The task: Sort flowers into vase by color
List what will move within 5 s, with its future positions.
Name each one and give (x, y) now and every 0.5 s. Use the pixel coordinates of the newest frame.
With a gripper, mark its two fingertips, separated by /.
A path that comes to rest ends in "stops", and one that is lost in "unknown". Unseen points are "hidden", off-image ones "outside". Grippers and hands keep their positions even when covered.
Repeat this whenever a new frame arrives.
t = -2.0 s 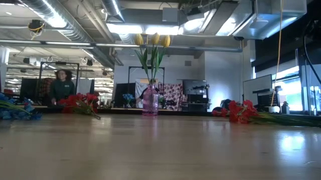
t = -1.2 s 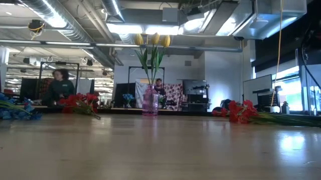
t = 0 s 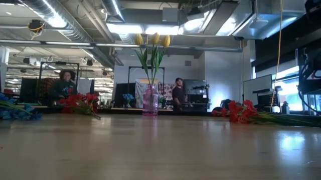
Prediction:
robot's right gripper: outside outside outside outside outside outside outside outside (251, 8)/(250, 18) (251, 27)/(249, 33) (318, 52)/(309, 58)

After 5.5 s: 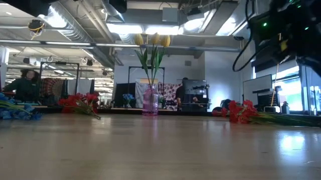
robot's left gripper: outside outside outside outside outside outside outside (4, 93)/(8, 90) outside outside outside
robot's right gripper: outside outside outside outside outside outside (301, 85)/(314, 97) (210, 60)/(217, 73) (212, 41)/(217, 50) (229, 50)/(232, 56) (244, 66)/(244, 68)

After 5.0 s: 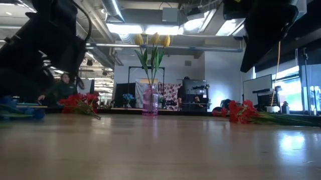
blue flower bunch: (16, 109) (47, 92) (78, 74) (131, 23) hidden (161, 10) (165, 13) (175, 14) hidden hidden hidden
robot's left gripper: outside outside (13, 95)/(13, 95) (143, 9)/(143, 9) outside outside outside outside outside outside outside
robot's right gripper: (244, 66)/(244, 68) (248, 65)/(246, 69) (226, 30)/(229, 39) (176, 19)/(179, 37) outside/(154, 7) outside/(163, 0) outside outside outside outside outside

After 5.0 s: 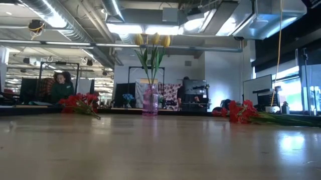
robot's left gripper: outside outside outside outside outside outside outside outside outside outside (245, 1)/outside

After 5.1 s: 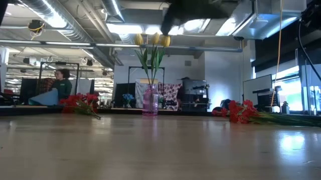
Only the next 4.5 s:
red flower bunch: (81, 105) (81, 105) (81, 105) (81, 105) (87, 104) (116, 86) (134, 42) (131, 17) (130, 6) (129, 3)
robot's left gripper: (227, 13)/outside (151, 69)/(160, 66) (92, 108)/(100, 110) (84, 109)/(92, 111) (90, 114)/(96, 114) (119, 90)/(119, 90) (131, 43)/(131, 43) (134, 5)/(135, 4) outside outside

